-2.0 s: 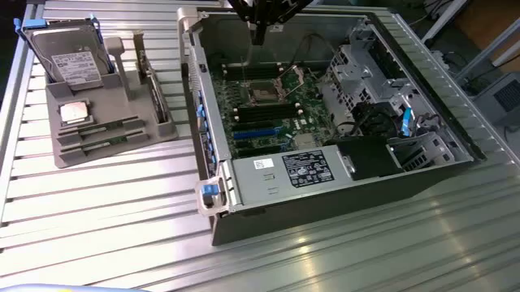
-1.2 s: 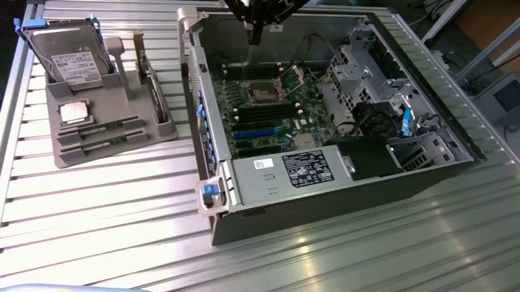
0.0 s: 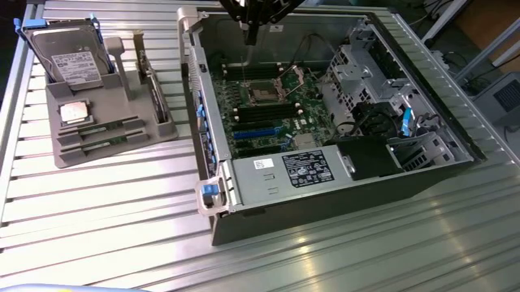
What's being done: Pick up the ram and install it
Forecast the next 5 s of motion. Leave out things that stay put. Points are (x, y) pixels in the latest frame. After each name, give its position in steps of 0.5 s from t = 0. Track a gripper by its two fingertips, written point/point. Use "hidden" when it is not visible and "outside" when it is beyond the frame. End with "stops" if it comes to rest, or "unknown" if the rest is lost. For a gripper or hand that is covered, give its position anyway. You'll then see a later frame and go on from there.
gripper: (251, 41)/(250, 41) (250, 41)/(250, 41) (249, 41)/(249, 41) (248, 41)/(248, 41) (247, 41)/(247, 41) (246, 41)/(246, 41) (245, 41)/(245, 41) (244, 41)/(243, 41) (241, 41)/(241, 41) stops

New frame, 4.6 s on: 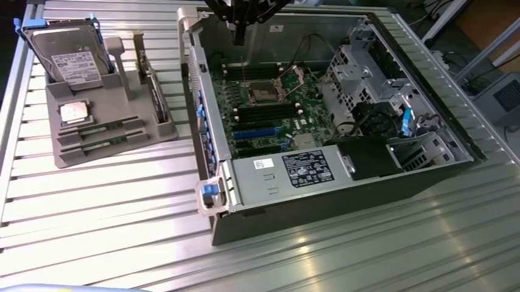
gripper: (239, 41)/(239, 41) (238, 41)/(237, 41) (235, 41)/(235, 41) (234, 41)/(233, 41) (228, 41)/(228, 41) (224, 42)/(224, 42) (221, 42)/(220, 42) (216, 42)/(216, 42) (212, 42)/(212, 42) (208, 42)/(208, 42) (205, 42)/(205, 42)

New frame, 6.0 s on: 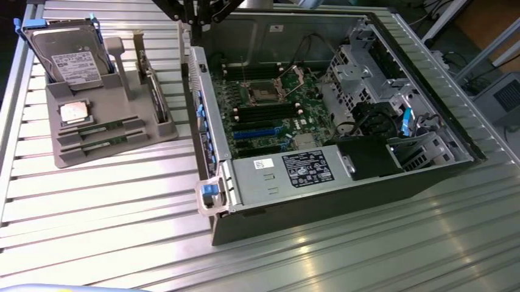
gripper: (198, 42)/(198, 42) (195, 42)/(194, 42) (190, 42)/(190, 42) (188, 42)/(187, 42) (185, 42)/(184, 42) (181, 42)/(181, 42) (178, 42)/(177, 42) (172, 42)/(171, 42) (168, 42)/(167, 42) (163, 43)/(163, 43) (159, 43)/(159, 43)

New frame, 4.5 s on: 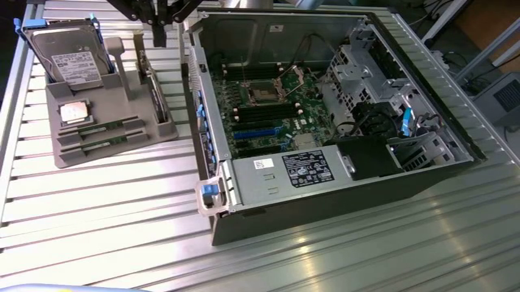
gripper: (163, 43)/(163, 43) (159, 43)/(159, 43) (153, 43)/(153, 43) (144, 43)/(144, 43) (138, 43)/(138, 43) (132, 43)/(132, 43) (129, 43)/(128, 43) (125, 43)/(124, 43) (120, 43)/(120, 43) (113, 43)/(113, 43) (106, 44)/(105, 44)

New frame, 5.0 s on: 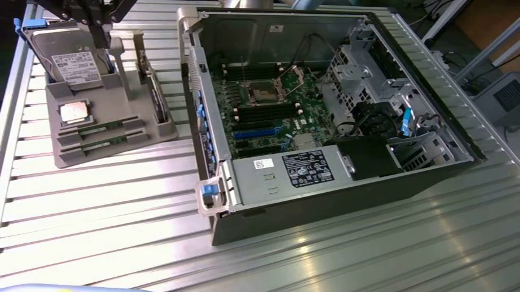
gripper: (106, 44)/(105, 44) (96, 44)/(96, 44) (92, 44)/(92, 44) (92, 46)/(92, 46) (92, 47)/(91, 47) (92, 48)/(91, 48) (92, 51)/(91, 51) stops

